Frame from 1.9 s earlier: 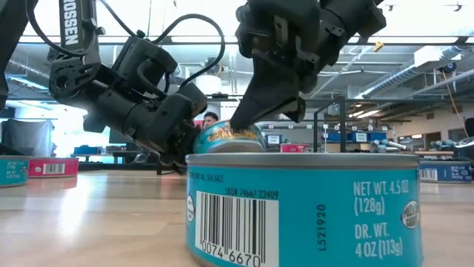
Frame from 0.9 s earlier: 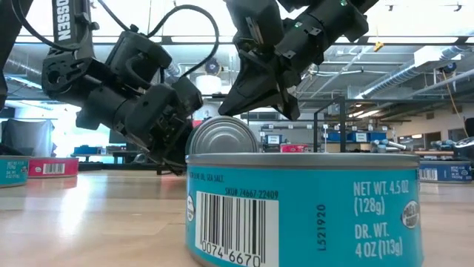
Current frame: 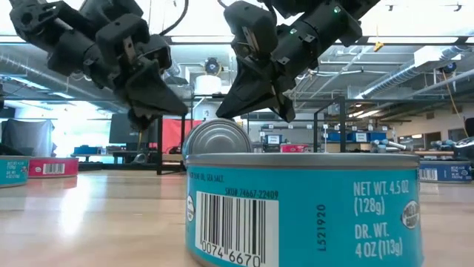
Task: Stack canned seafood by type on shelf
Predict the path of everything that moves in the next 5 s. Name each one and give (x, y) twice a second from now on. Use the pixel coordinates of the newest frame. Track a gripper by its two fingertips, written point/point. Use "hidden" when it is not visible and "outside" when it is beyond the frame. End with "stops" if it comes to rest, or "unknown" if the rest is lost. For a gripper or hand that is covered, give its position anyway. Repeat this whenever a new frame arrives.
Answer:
teal seafood can: (218, 151) (213, 152) (208, 152) (203, 153) (203, 153) (205, 151) (210, 133) (216, 107) (208, 114) (202, 136) (204, 141)
robot's left gripper: (185, 114)/(185, 111) (192, 110)/(190, 98) (190, 126)/(192, 109) (206, 140)/(211, 134) (202, 134)/(203, 134) (200, 136)/(196, 135) (207, 114)/(205, 115) (213, 93)/(214, 95) (206, 103)/(207, 107) (203, 128)/(203, 134) (206, 133)/(207, 141)
robot's right gripper: (221, 121)/(222, 122) (220, 122)/(221, 122) (221, 124)/(221, 125) (220, 124)/(221, 125) (220, 124)/(221, 124) (221, 121)/(221, 122) (248, 80)/(248, 81) (281, 59)/(282, 60) (285, 59)/(285, 59) stops

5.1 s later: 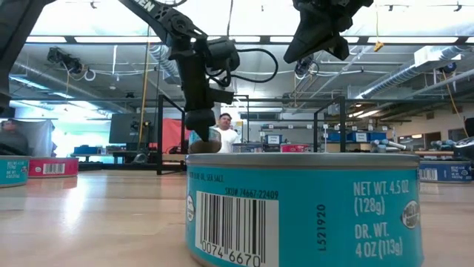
robot's left gripper: (206, 134)/(206, 141) (207, 136)/(209, 142) (211, 136)/(213, 137) (212, 139)/(212, 139) (216, 148)/(216, 149) (209, 149)/(209, 149) (214, 130)/(214, 130) (204, 139)/(204, 139) (213, 135)/(213, 135) (209, 136)/(210, 136) (203, 142)/(203, 142)

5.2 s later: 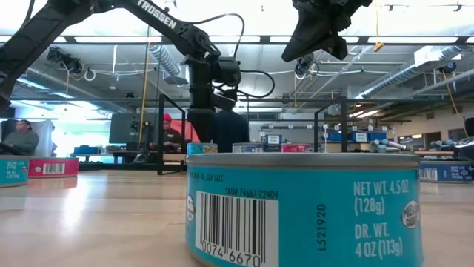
robot's left gripper: (203, 143)/(203, 143) (205, 142)/(205, 142) (201, 143)/(201, 143) (204, 145)/(204, 145) (201, 143)/(201, 143) (220, 127)/(220, 127) (265, 110)/(265, 110) (311, 67)/(312, 67) (337, 36)/(337, 36) (348, 58)/(348, 58) (305, 30)/(305, 30)
robot's right gripper: (285, 60)/(285, 61) (285, 60)/(285, 61) (285, 60)/(285, 61) (285, 60)/(285, 61) (282, 57)/(283, 58) (282, 54)/(283, 55) (306, 27)/(306, 28) (344, 30)/(344, 31) (392, 11)/(392, 12) (405, 16)/(405, 17) (367, 37)/(367, 37)

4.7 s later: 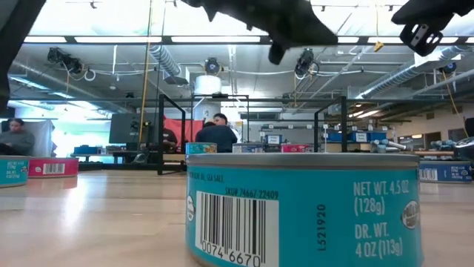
pink seafood can: (51, 168) (51, 168) (51, 168) (54, 168) (58, 168) stops
robot's left gripper: (337, 40)/(337, 40) (268, 29)/(268, 29) (182, 4)/(182, 4) outside outside outside outside outside outside (9, 181)/(9, 181) (213, 180)/(213, 180)
robot's right gripper: (394, 22)/(393, 23) (345, 35)/(345, 36) (321, 46)/(321, 47) (322, 36)/(322, 37) (317, 40)/(316, 41) (314, 43)/(314, 43) (314, 43)/(314, 43) (314, 43)/(314, 43) (312, 45)/(312, 45) (311, 39)/(311, 40) (313, 34)/(312, 35)

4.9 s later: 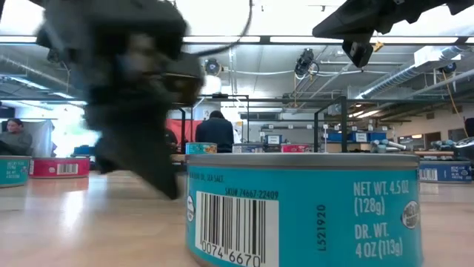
robot's left gripper: (180, 192)/(180, 192) (271, 137)/(271, 137) (275, 94)/(275, 94) (229, 99)/(229, 99) (202, 103)/(202, 103) (201, 103)/(201, 103) (210, 125)/(210, 125) (203, 119)/(203, 119) stops
robot's right gripper: (313, 35)/(313, 36) (319, 28)/(319, 30) (322, 62)/(323, 70) (350, 139)/(349, 149) (336, 167)/(336, 168) (320, 106)/(315, 116) (346, 117)/(332, 123) (344, 126)/(325, 128) (339, 149)/(318, 148) (339, 170)/(322, 167) (312, 150)/(311, 150)

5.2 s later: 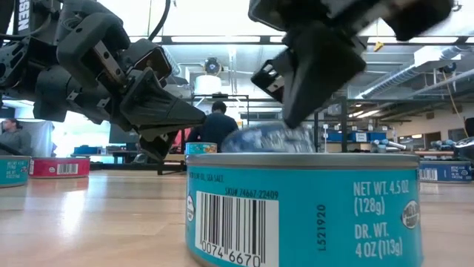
dark blue seafood can: (270, 156) (279, 143) (269, 147) (265, 148) (269, 147) hidden hidden hidden hidden hidden hidden
robot's left gripper: (203, 118)/(203, 118) (204, 114)/(204, 114) (204, 114)/(204, 114) (204, 114)/(204, 114) (204, 113)/(204, 113) (204, 113)/(204, 113) (203, 123)/(203, 123) (197, 127)/(197, 127) (196, 126)/(196, 126) (195, 126)/(195, 126) (201, 115)/(201, 115)
robot's right gripper: (293, 121)/(292, 121) (273, 85)/(273, 86) (265, 100)/(265, 101) (261, 113)/(261, 114) (266, 91)/(266, 92) (279, 97)/(278, 103) (285, 113)/(279, 119) (274, 147)/(269, 147) (271, 167)/(269, 166) (275, 174)/(274, 174) (255, 89)/(255, 90)

